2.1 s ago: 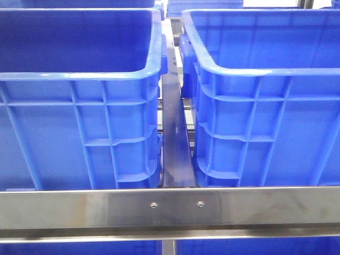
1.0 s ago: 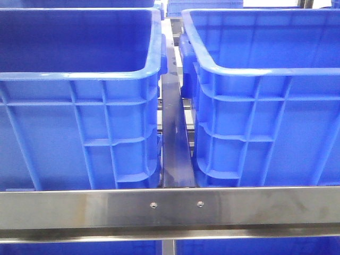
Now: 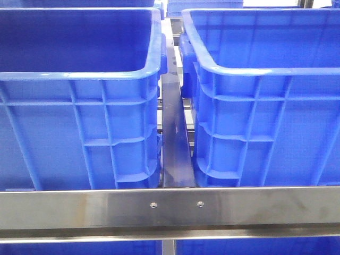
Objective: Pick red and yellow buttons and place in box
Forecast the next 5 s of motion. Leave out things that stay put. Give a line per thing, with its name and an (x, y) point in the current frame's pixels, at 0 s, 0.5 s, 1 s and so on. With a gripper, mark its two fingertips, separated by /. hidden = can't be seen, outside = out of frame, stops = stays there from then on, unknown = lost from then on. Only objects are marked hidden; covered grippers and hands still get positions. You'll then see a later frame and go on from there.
red push button: hidden hidden hidden hidden hidden (68, 8) (111, 11) (166, 15) (176, 16) stops
left gripper: outside outside (0, 91)/(15, 90) (0, 101)/(14, 100) (13, 80)/(27, 80) (44, 29)/(68, 32) (91, 23)/(117, 27) (141, 28)/(169, 32) (150, 29)/(179, 33) stops

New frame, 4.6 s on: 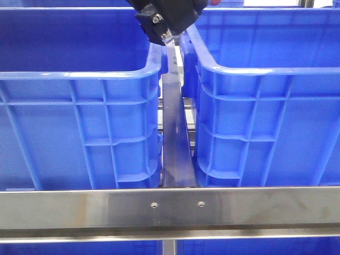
red push button: (175, 17) (175, 17) (175, 17) (182, 16) (213, 11) (244, 6) (271, 11) (285, 38) (276, 63) (274, 72) (273, 78)
left gripper: (150, 30)/(178, 34) (150, 30)/(178, 34) (150, 30)/(178, 34) (150, 30)/(179, 34) (149, 29)/(184, 34) (149, 28)/(188, 35) (148, 28)/(190, 35) (148, 28)/(190, 35) (148, 28)/(190, 35) stops
right gripper: outside outside (236, 0)/(237, 4) (205, 0)/(205, 11) outside outside outside (280, 15)/(302, 21) (266, 44)/(289, 48) (264, 54)/(285, 56) (261, 62)/(284, 64)

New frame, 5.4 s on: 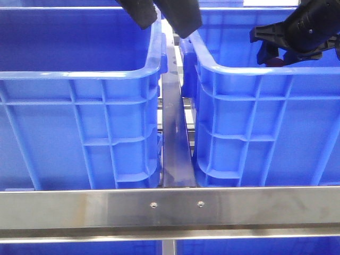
yellow push button: hidden hidden hidden hidden hidden hidden hidden hidden (63, 80) (79, 38) (134, 6)
left gripper: (147, 28)/(186, 37) (146, 27)/(184, 37) (146, 27)/(184, 37) (128, 23)/(169, 35) (50, 11)/(102, 26) (3, 41)/(52, 46) (19, 95)/(68, 94) (40, 105)/(74, 104) (46, 92)/(70, 92) (65, 45)/(88, 46) (118, 12)/(142, 13)
right gripper: (259, 62)/(286, 64) (285, 28)/(316, 31) outside outside outside outside outside outside outside outside outside

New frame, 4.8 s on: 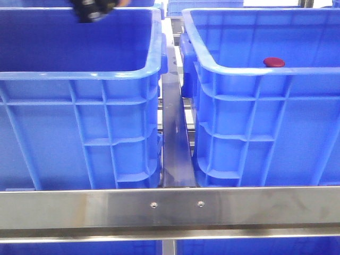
yellow push button: (99, 5) (185, 7) (190, 7) (192, 7) (192, 7) (192, 6) (203, 6) (265, 8) (320, 15) (333, 45) (323, 73)
left gripper: (85, 12)/(108, 12) (166, 12)/(193, 14) (171, 13)/(199, 15) (174, 13)/(202, 15) (174, 13)/(202, 15) (174, 13)/(202, 15) (171, 13)/(202, 14) (160, 17)/(208, 14) (153, 20)/(212, 13) (154, 18)/(213, 11) (156, 15)/(215, 8)
right gripper: outside outside outside outside (237, 0)/(236, 13) (216, 0)/(215, 11) (215, 0)/(215, 11) outside outside (328, 23)/(339, 28) (312, 54)/(336, 56)

